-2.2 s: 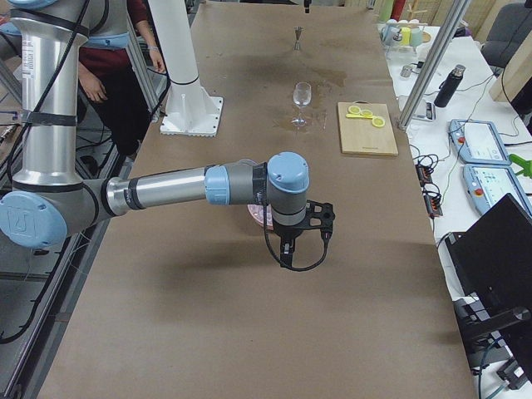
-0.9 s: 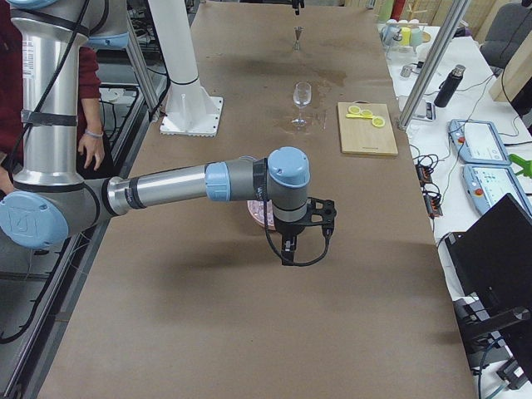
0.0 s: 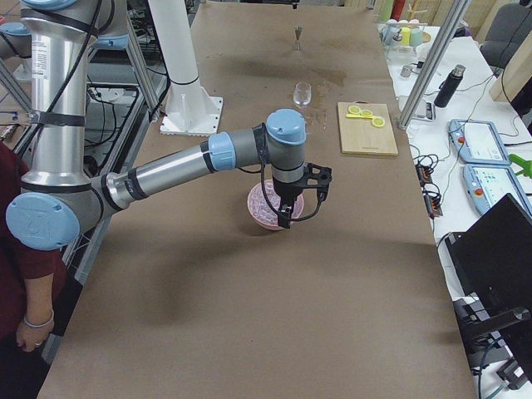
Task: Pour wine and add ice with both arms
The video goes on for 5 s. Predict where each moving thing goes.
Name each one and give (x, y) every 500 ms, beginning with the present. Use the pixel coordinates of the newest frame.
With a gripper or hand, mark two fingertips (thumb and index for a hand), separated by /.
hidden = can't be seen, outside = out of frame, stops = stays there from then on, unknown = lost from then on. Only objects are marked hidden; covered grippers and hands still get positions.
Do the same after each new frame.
hand on the right: (18, 344)/(25, 350) (25, 377)/(39, 382) outside outside outside outside outside outside outside outside outside
robot's left gripper: (296, 3)/(293, 10) (288, 1)/(285, 7) (283, 5)/(281, 10) (281, 7)/(278, 10) (285, 11)/(281, 15) (286, 15)/(282, 18) (288, 23)/(282, 27) (290, 27)/(284, 31) (290, 33)/(285, 37) (292, 34)/(287, 38) (295, 33)/(290, 38)
robot's right gripper: (293, 202)/(287, 227) (290, 191)/(283, 214) (287, 187)/(280, 208) (288, 186)/(281, 206) (294, 186)/(287, 205) (296, 187)/(289, 206) (304, 187)/(297, 206) (304, 188)/(296, 207) (300, 184)/(291, 202) stops

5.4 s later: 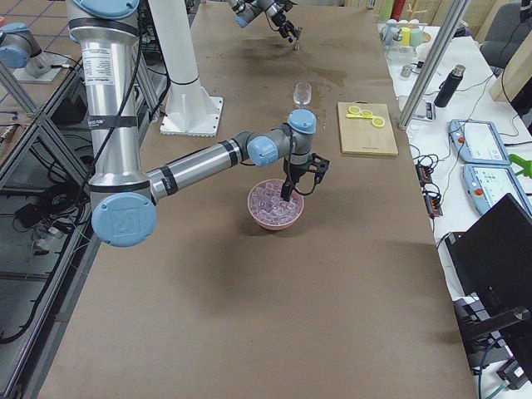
robot's right gripper: (295, 184)/(287, 201) (292, 186)/(284, 204) (289, 191)/(280, 208) (287, 192)/(278, 209) (286, 192)/(278, 209) (284, 195)/(275, 211) (282, 199)/(273, 215) (280, 201)/(274, 213) (279, 202)/(273, 215) (280, 201)/(272, 218) (279, 206)/(272, 219)

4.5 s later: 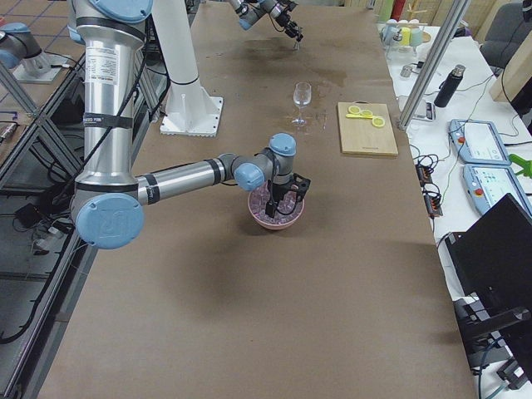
steel jigger: (298, 38) (298, 38) (298, 38) (298, 37) (298, 37) (299, 36) (299, 35) (300, 34) (303, 34) (309, 32) (315, 31)
clear ice cube: (274, 214) (274, 214) (274, 214) (274, 214) (274, 214) (274, 213) (275, 210) (277, 206) (278, 203) stops
robot's left gripper: (301, 39)/(298, 42) (301, 39)/(299, 42) (301, 39)/(299, 42) (301, 40)/(299, 42) (301, 40)/(299, 41) (301, 39)/(300, 41) (301, 39)/(300, 40) (301, 39)/(300, 40) (302, 38)/(301, 39) (304, 36)/(303, 37) (314, 37)/(313, 38)
robot's right gripper: (280, 201)/(272, 217) (279, 206)/(272, 219) (278, 205)/(276, 209) (280, 204)/(278, 208) (285, 198)/(278, 214) (285, 202)/(277, 217) (282, 208)/(280, 214) (283, 205)/(281, 209) (285, 201)/(283, 205) stops

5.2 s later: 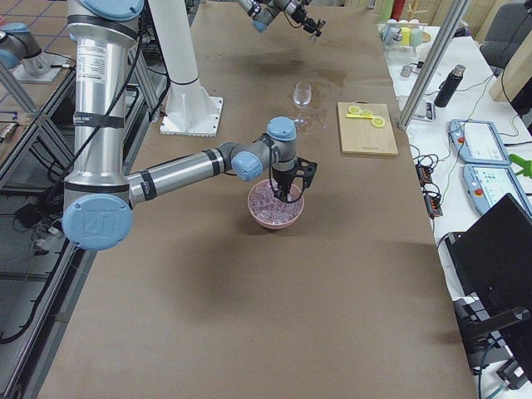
steel jigger: (318, 31) (321, 29) (325, 28) (329, 28) (332, 31) (336, 34) (335, 40) (334, 47) (332, 54) (326, 60) (319, 66)
robot's left gripper: (318, 35)/(318, 37) (324, 32)/(324, 34) (327, 30)/(327, 32) (330, 32)/(329, 34) (335, 36)/(334, 37) (339, 37)/(338, 39) (339, 44)/(337, 46) (337, 52)/(335, 55) (336, 59)/(334, 62) (336, 59)/(333, 63) (325, 69)/(322, 73)

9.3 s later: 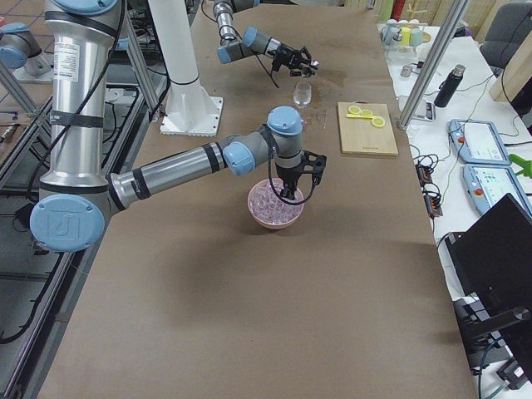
steel jigger: (311, 67) (311, 67) (312, 66) (309, 67) (305, 70) (308, 64) (311, 59) (317, 53) (321, 47) (320, 39) (320, 33)
clear ice cube: (288, 199) (288, 197) (288, 196) (288, 195) (288, 195) (288, 191) (288, 187) (291, 180) (295, 169) (301, 142) (299, 124)
robot's left gripper: (317, 70)/(315, 74) (318, 68)/(316, 72) (319, 67)/(317, 70) (316, 68)/(314, 71) (312, 70)/(310, 73) (311, 62)/(310, 66) (315, 57)/(313, 62) (324, 56)/(321, 60) (326, 49)/(324, 53) (323, 45)/(321, 48) (325, 38)/(323, 40)
robot's right gripper: (294, 194)/(292, 199) (293, 193)/(292, 199) (294, 191)/(292, 197) (294, 191)/(292, 196) (294, 191)/(292, 197) (294, 191)/(292, 196) (294, 186)/(292, 191) (296, 176)/(294, 182) (300, 167)/(298, 172) (304, 140)/(302, 145) (304, 118)/(302, 122)

